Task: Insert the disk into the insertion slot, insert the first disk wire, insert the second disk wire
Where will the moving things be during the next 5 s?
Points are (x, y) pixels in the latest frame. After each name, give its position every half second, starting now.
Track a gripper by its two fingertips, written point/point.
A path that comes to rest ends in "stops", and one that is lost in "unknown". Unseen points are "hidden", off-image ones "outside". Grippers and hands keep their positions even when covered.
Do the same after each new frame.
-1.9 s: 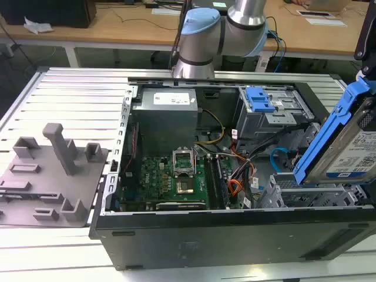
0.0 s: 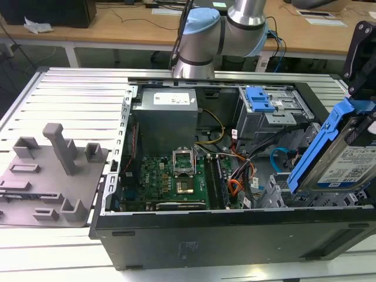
hard disk in blue caddy: (341, 150) (338, 149) (335, 147) (331, 147) (327, 149) (324, 152) (321, 156) (318, 160) (315, 164) (313, 169) (304, 188)
black robot gripper: (354, 141)/(350, 134) (348, 140)/(345, 133) (343, 138)/(340, 131) (338, 137)/(334, 131) (333, 139)/(329, 133) (328, 142)/(325, 136) (325, 147)/(322, 140) (322, 151)/(318, 145) (319, 156)/(315, 149) (316, 160)/(312, 154) (315, 163)/(308, 153)

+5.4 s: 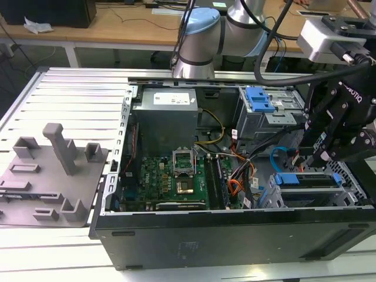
black robot gripper: (315, 164)/(304, 152) (311, 159)/(306, 153) (309, 157)/(307, 154) (310, 158)/(308, 155) (311, 159)/(309, 156) (311, 161)/(309, 158) (309, 164)/(307, 161) (306, 168)/(304, 165) (304, 170)/(302, 167) (304, 170)/(302, 167) (313, 170)/(310, 167)

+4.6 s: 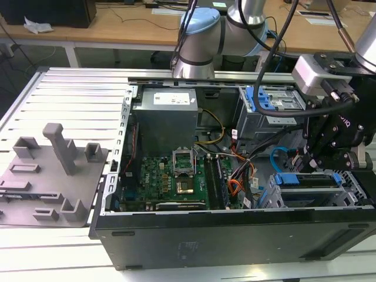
black robot gripper: (304, 170)/(302, 167) (315, 170)/(312, 167) (322, 170)/(319, 166) (324, 171)/(319, 162) (327, 171)/(319, 159) (328, 172)/(319, 157) (322, 163)/(314, 148) (316, 152)/(308, 138) (313, 151)/(305, 137) (310, 150)/(303, 136) (309, 152)/(302, 139)

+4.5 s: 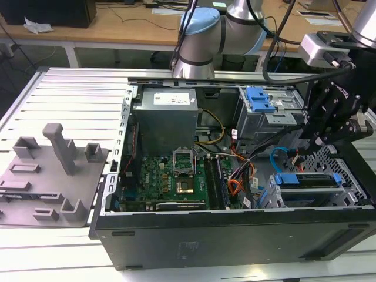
red and orange disk wire with black connector: (298, 157) (298, 157) (298, 157) (298, 157) (298, 157) (298, 157) (299, 159) (301, 162) (305, 167) stops
black robot gripper: (310, 150)/(303, 136) (309, 152)/(302, 139) (308, 154)/(301, 143) (307, 156)/(300, 145) (305, 154)/(301, 149) (304, 153)/(302, 150) (306, 157)/(304, 154) (310, 163)/(307, 160) (314, 171)/(312, 168) (316, 173)/(313, 170) (318, 174)/(316, 171)

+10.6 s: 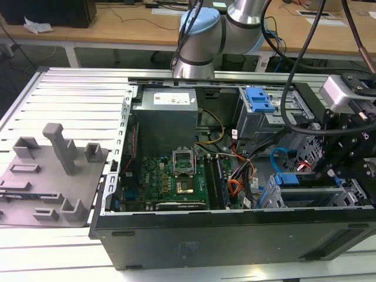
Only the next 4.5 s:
black robot gripper: (322, 179)/(318, 173) (328, 172)/(323, 163) (334, 165)/(328, 155) (340, 158)/(332, 147) (338, 156)/(333, 150) (337, 155)/(333, 150) (337, 155)/(333, 150) (331, 155)/(327, 150) (325, 155)/(321, 150) (320, 155)/(316, 150)

